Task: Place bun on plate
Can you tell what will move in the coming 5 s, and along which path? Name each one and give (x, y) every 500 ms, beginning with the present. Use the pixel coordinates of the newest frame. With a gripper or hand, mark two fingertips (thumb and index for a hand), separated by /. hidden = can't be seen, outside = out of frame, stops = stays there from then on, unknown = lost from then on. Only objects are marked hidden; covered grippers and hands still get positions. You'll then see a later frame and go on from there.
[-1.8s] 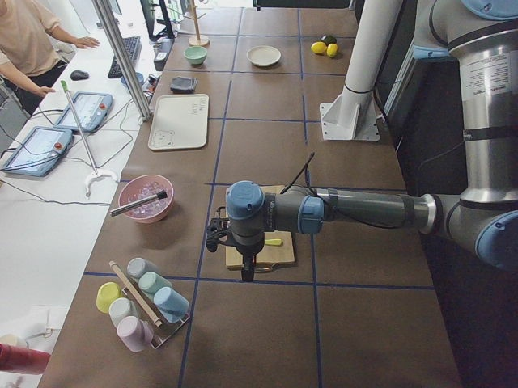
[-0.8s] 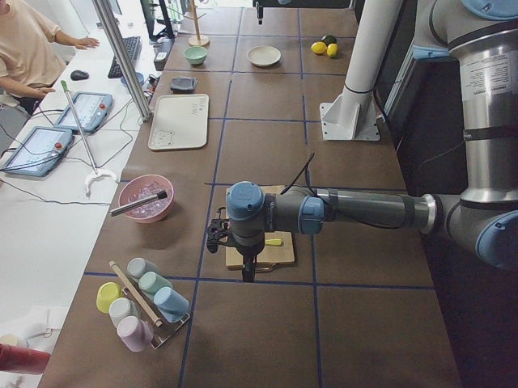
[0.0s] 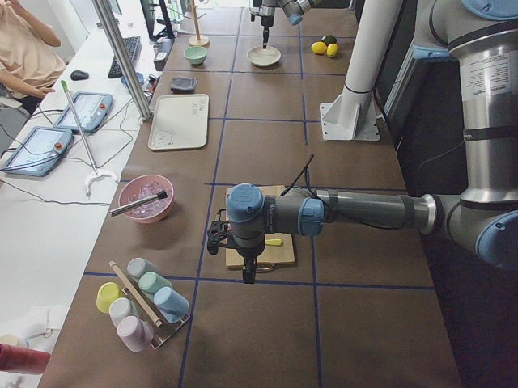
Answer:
round cream plate: (264, 56) (263, 57) (262, 58) (255, 68) (245, 81) (249, 98) (255, 115) stops
hand on the left: (49, 88)/(56, 91) (49, 88)/(56, 91) (49, 88)/(56, 91) (36, 70)/(44, 74) (20, 46)/(28, 53) outside outside outside outside (40, 91)/(43, 97) (67, 76)/(73, 82)
hand on the right: (6, 3)/(2, 1) (6, 4)/(2, 1) (6, 5)/(2, 2) (30, 29)/(29, 27) (60, 60)/(63, 59) outside outside outside outside outside outside
robot's left gripper: (252, 279)/(255, 251) (252, 280)/(255, 251) (251, 278)/(254, 250) (252, 272)/(255, 243) (253, 271)/(256, 243) (254, 272)/(256, 243) (254, 272)/(257, 244) (254, 271)/(257, 242) (246, 266)/(250, 238) (225, 251)/(232, 224) (222, 227)/(231, 204)
robot's right gripper: (265, 48)/(265, 44) (266, 50)/(266, 49) (264, 49)/(264, 49) (246, 58)/(246, 58) (247, 81)/(247, 81) (257, 101)/(257, 101) (258, 105)/(258, 103) (245, 86)/(247, 80) (242, 50)/(239, 42) (259, 12)/(255, 5) (269, 4)/outside

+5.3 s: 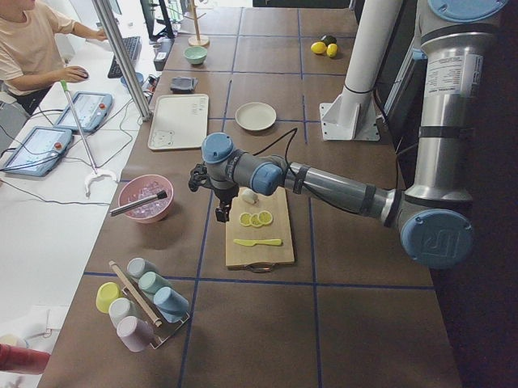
small white bun: (249, 196) (249, 196) (249, 196) (248, 192) (244, 175) (241, 158) (244, 143) (249, 130) (255, 116) hidden hidden
hand on the right: (104, 40)/(111, 36) (106, 41)/(113, 38) (108, 43)/(116, 40) (111, 44)/(119, 41) (119, 44)/(127, 41) (127, 44)/(135, 41) (129, 44)/(136, 41) (128, 44)/(136, 42) (128, 44)/(135, 42) (125, 42)/(132, 38) (121, 39)/(129, 34)
robot's left gripper: (229, 219)/(236, 197) (247, 205)/(254, 187) (253, 204)/(259, 189) (253, 202)/(257, 193) (252, 191)/(253, 189) (247, 156)/(247, 155) (260, 124)/(259, 123) (259, 119)/(259, 117) (259, 121)/(258, 110) (255, 125)/(256, 112) (241, 148)/(247, 133)

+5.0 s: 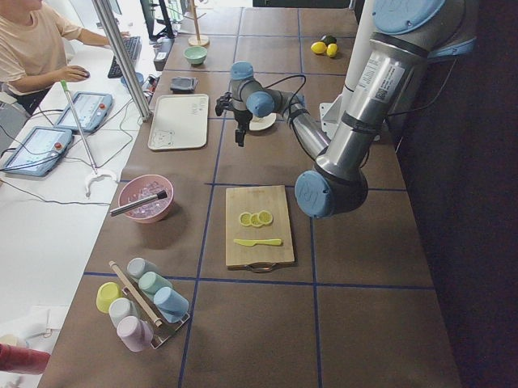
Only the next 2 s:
hand on the left: (82, 69)/(90, 75) (81, 69)/(89, 75) (81, 69)/(88, 74) (76, 67)/(82, 73) (71, 65)/(77, 72)
hand on the right: (122, 39)/(129, 34) (101, 38)/(108, 34) (80, 38)/(87, 34) (73, 50)/(81, 48) (66, 62)/(74, 63)
robot's left gripper: (242, 146)/(248, 132) (217, 189)/(228, 171) (222, 241)/(232, 216) (248, 280)/(252, 251) (250, 296)/(254, 267)

